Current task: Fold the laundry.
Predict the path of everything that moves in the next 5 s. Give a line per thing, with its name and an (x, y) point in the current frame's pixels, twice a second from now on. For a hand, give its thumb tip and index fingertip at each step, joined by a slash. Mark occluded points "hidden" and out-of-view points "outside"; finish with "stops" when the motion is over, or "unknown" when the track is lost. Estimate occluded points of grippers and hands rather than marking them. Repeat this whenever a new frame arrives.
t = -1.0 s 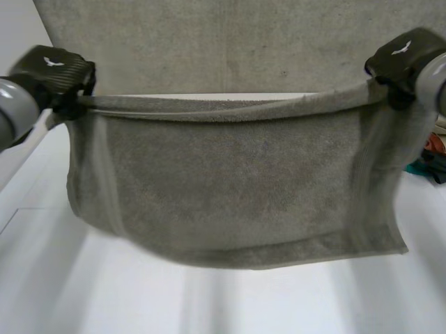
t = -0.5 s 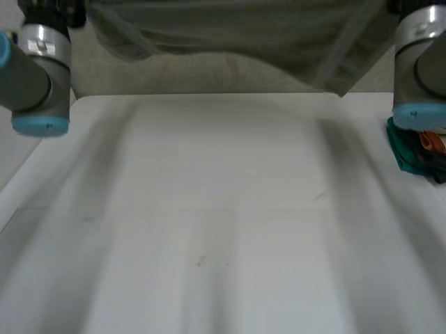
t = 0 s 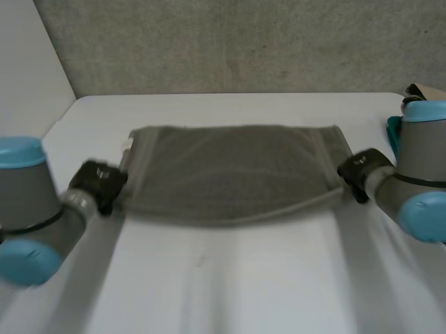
gray towel: (233, 173) (242, 209) (242, 200) (244, 200) (244, 194) (244, 195) (244, 194) (296, 202) (238, 204) (236, 205) (223, 210)
left robot hand: (111, 208)/(123, 193) (103, 207)/(118, 188) (137, 162)/(157, 113) (148, 181)/(169, 132) (148, 163)/(163, 116) (142, 140)/(158, 77) (158, 155)/(177, 86) (153, 152)/(171, 79) (150, 154)/(166, 78) (168, 158)/(186, 83) (164, 148)/(175, 69)
right robot hand: (360, 199)/(344, 181) (383, 204)/(365, 184) (358, 157)/(347, 125) (348, 181)/(335, 134) (336, 174)/(329, 126) (364, 186)/(351, 133) (389, 206)/(380, 181) outside (218, 231)/(194, 211) (300, 225)/(286, 197) (240, 210)/(214, 152)

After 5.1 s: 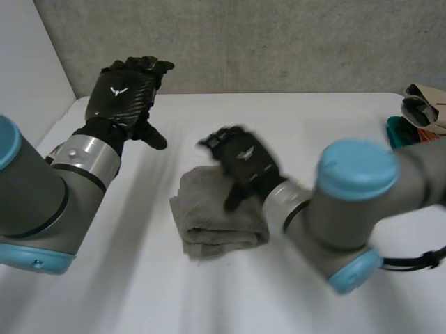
gray towel: (220, 211) (220, 211) (219, 210) (220, 206) (258, 167) (393, 78) (429, 112) (423, 120) stops
left robot hand: (163, 145)/(172, 66) (187, 158)/(214, 80) (211, 170)/(256, 94) (230, 177)/(289, 101) (229, 160)/(288, 80) (233, 146)/(292, 57) (246, 161)/(310, 71) (261, 164)/(332, 68) (177, 37)/(209, 0) (64, 166)/(66, 99) (33, 214)/(45, 163)
right robot hand: (229, 207)/(200, 143) (228, 220)/(201, 161) (228, 233)/(202, 179) (229, 233)/(207, 186) (266, 162)/(253, 130) (383, 54)/(369, 24) outside outside outside (346, 143)/(339, 68) (343, 161)/(330, 90)

